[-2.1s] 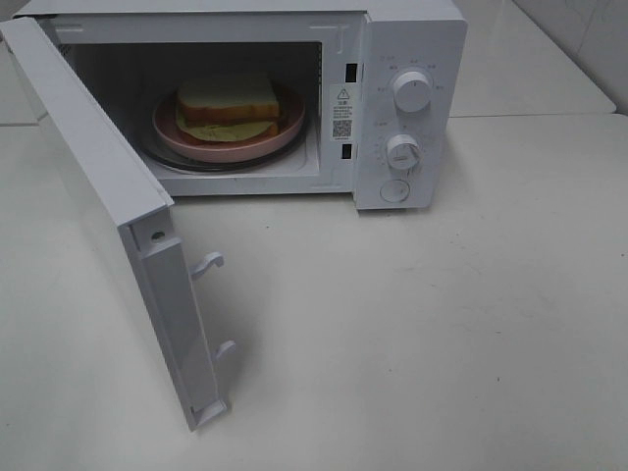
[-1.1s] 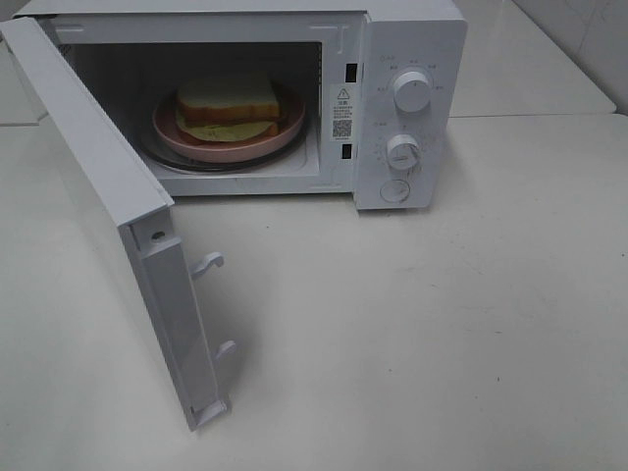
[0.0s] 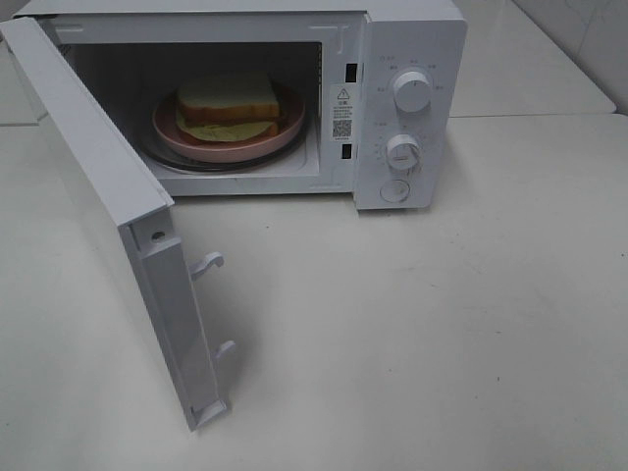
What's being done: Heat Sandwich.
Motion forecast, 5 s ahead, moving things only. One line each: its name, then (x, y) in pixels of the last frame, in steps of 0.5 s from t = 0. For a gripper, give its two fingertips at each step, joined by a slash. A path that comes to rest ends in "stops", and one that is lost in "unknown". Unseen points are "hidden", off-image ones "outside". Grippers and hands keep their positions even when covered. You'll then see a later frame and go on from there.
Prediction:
white microwave door: (111, 208) (111, 208) (111, 208) (111, 208) (111, 208) (111, 208) (114, 207) (152, 176) (197, 135) (199, 123) (200, 118)
left gripper: outside outside outside outside outside outside (44, 169)/(48, 179) (116, 155)/(121, 164) (191, 115)/(195, 123) (250, 92)/(255, 99) (286, 90)/(291, 97)

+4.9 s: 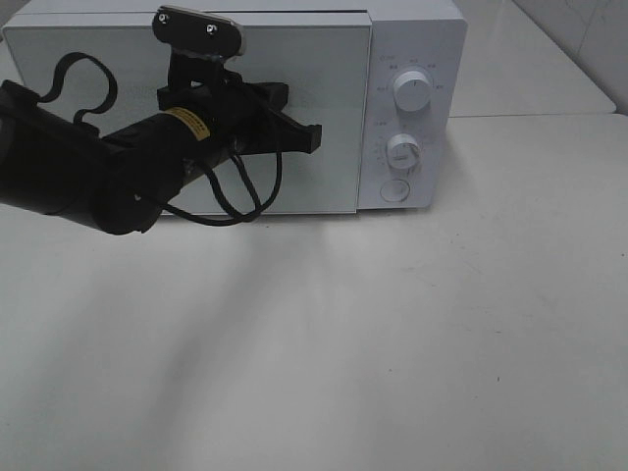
left gripper: (282, 89)/(286, 96) (304, 95)/(309, 102) (282, 118)/(288, 124) (230, 168)/(236, 169) (157, 235)/(164, 229) (114, 275)/(121, 265) outside outside outside outside outside

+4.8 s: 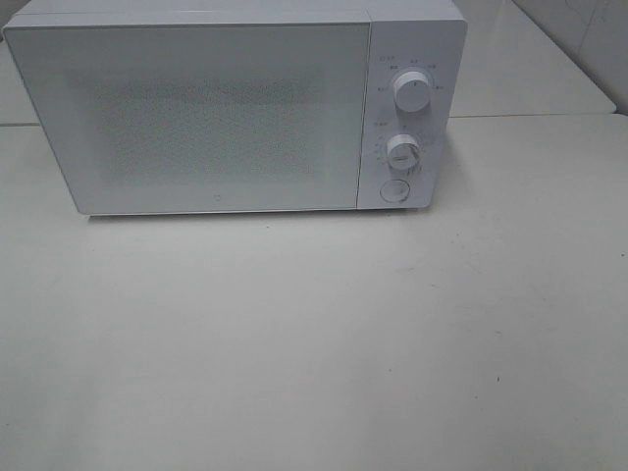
right gripper: outside outside outside outside outside outside outside (562, 114)/(569, 102) (532, 130)/(539, 120) (475, 160)/(484, 153) (427, 185)/(437, 179)

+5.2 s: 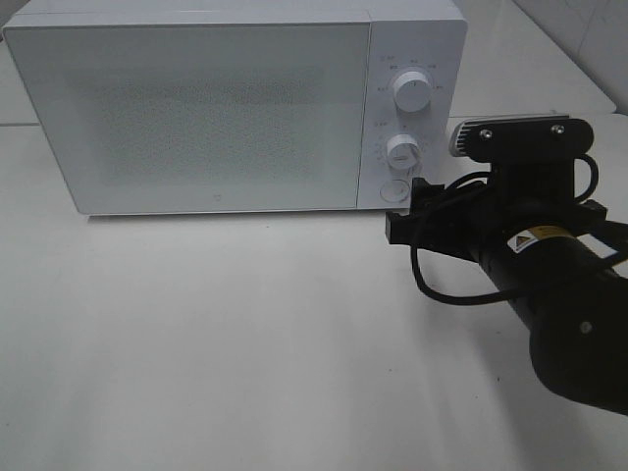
right gripper: (413, 190)/(424, 185) (378, 169)/(426, 166) (370, 161)/(427, 158) (369, 155)/(428, 153) (377, 152)/(424, 151) (389, 153)/(417, 152) (389, 149)/(416, 156) (393, 142)/(412, 161) (400, 138)/(405, 165) (404, 137)/(401, 166) (405, 136)/(399, 168)

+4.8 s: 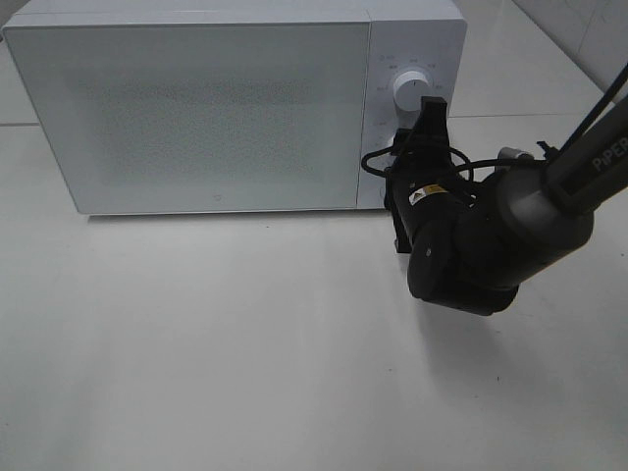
right gripper: (405, 136)/(399, 167) (405, 135)/(399, 170) (402, 121)/(396, 197) (375, 149)/(401, 218) (373, 206)/(415, 248) (419, 289)/(441, 300) (500, 295)/(513, 304) (594, 272)/(603, 280) outside outside outside

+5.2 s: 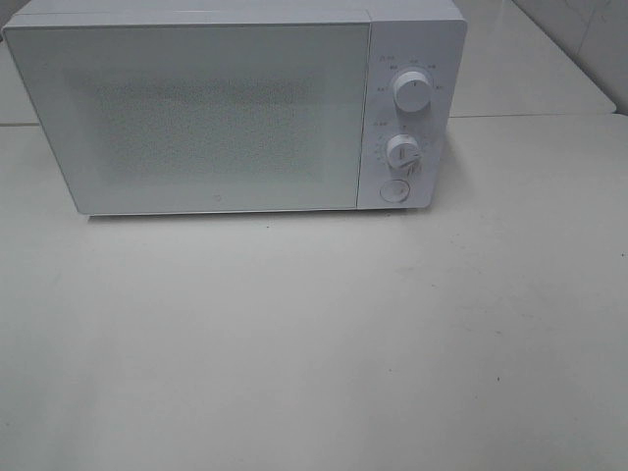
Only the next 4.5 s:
right gripper: outside outside outside outside (525, 120)/(533, 108) (481, 152)/(490, 142) (427, 192)/(436, 184) (400, 211)/(408, 210) (413, 202)/(418, 213) (424, 209)/(427, 222)

